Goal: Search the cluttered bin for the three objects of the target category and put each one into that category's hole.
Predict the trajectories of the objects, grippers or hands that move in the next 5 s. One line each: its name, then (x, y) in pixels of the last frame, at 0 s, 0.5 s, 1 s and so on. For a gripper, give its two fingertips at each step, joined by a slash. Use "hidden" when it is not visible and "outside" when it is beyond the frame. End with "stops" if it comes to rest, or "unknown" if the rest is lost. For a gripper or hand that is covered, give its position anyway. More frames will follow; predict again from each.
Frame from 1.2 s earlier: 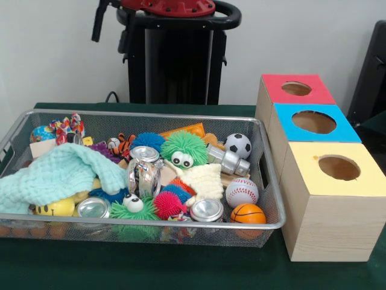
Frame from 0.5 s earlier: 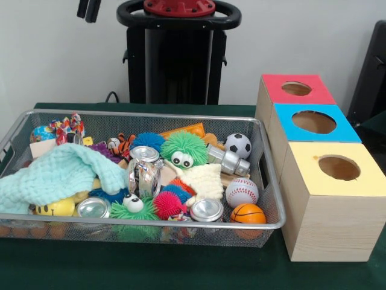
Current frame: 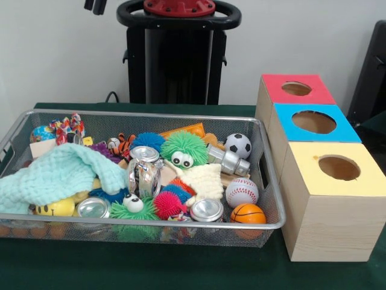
gripper: (85, 8)/(85, 8) (124, 23)/(124, 23) (156, 44)/(156, 44) (165, 74)/(165, 74) (159, 99)/(159, 99) (150, 127)/(150, 127) (136, 138)/(136, 138) (132, 139)/(132, 139) (146, 142)/(146, 142) (157, 153)/(157, 153) (166, 158)/(166, 158)

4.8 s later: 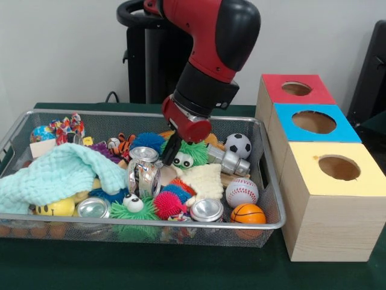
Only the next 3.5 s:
green spiky toy with googly eyes: (184, 150) (188, 150) (192, 149) (190, 146) (185, 149) stops
gripper: (162, 157)/(162, 157) (177, 160)/(177, 160) (200, 157)/(200, 157) (200, 151)/(193, 140) (182, 137)/(174, 124) (178, 133)/(170, 120) (172, 134)/(165, 121) (163, 138)/(155, 125)

